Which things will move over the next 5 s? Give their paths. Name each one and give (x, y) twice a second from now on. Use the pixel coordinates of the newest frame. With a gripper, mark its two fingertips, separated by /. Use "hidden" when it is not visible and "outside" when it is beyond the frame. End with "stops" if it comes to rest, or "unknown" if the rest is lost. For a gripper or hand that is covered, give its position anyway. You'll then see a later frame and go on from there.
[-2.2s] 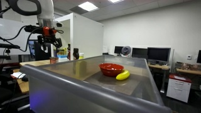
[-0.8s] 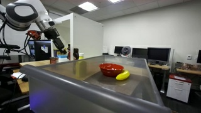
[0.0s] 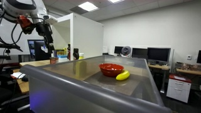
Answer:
orange-labelled tin can: (54, 61) (54, 61) (54, 61) (54, 61) (53, 61) (53, 61) (54, 61) (56, 61) (59, 60) (61, 60) (63, 61)
gripper: (53, 50)/(52, 53) (53, 51)/(48, 51) (54, 59)/(50, 57) (56, 62)/(53, 59) (56, 62)/(53, 61) (57, 63)/(52, 61) (58, 63)/(51, 62) (60, 63)/(51, 63) (64, 61)/(55, 61) (66, 61)/(57, 61) (68, 63)/(59, 63)

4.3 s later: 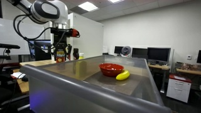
orange-labelled tin can: (60, 60) (63, 61) (65, 62) stops
gripper: (65, 61)/(56, 61) (67, 62)/(58, 62) (69, 63)/(61, 63) (72, 62)/(61, 63) (66, 54)/(51, 53) (51, 49)/(37, 47) (45, 51)/(35, 49) (44, 52)/(40, 50) (41, 51)/(40, 48) (39, 46)/(41, 43) (40, 46)/(42, 43)

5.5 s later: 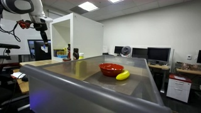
gripper: (47, 46)/(46, 43) (50, 49)/(47, 46) (54, 49)/(50, 46) (58, 47)/(54, 44) (64, 46)/(60, 44) (67, 47)/(64, 44) (68, 47)/(65, 44) (69, 48)/(66, 46) stops

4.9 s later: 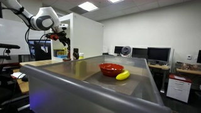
brown bear-shaped bottle: (69, 52) (69, 52) (69, 52) (70, 52) (70, 52) (70, 52) (69, 52) (65, 52) (61, 52) (59, 54) (62, 55)
gripper: (71, 48)/(66, 46) (70, 47)/(64, 46) (71, 48)/(66, 47) (71, 48)/(66, 47) (73, 49)/(69, 48) (73, 49)/(70, 48) (71, 49)/(68, 48) (66, 48)/(64, 47) (62, 47)/(60, 46) (62, 48)/(58, 48) (66, 51)/(62, 50)

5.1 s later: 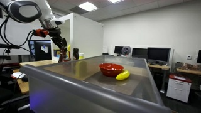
gripper: (66, 51)/(62, 50) (68, 52)/(64, 51) (67, 55)/(63, 53) (67, 55)/(63, 54) (67, 54)/(62, 52) (66, 52)/(61, 49) (56, 44)/(50, 42) (47, 38)/(42, 37) (38, 40)/(32, 39) (34, 42)/(25, 41) (37, 44)/(29, 43)

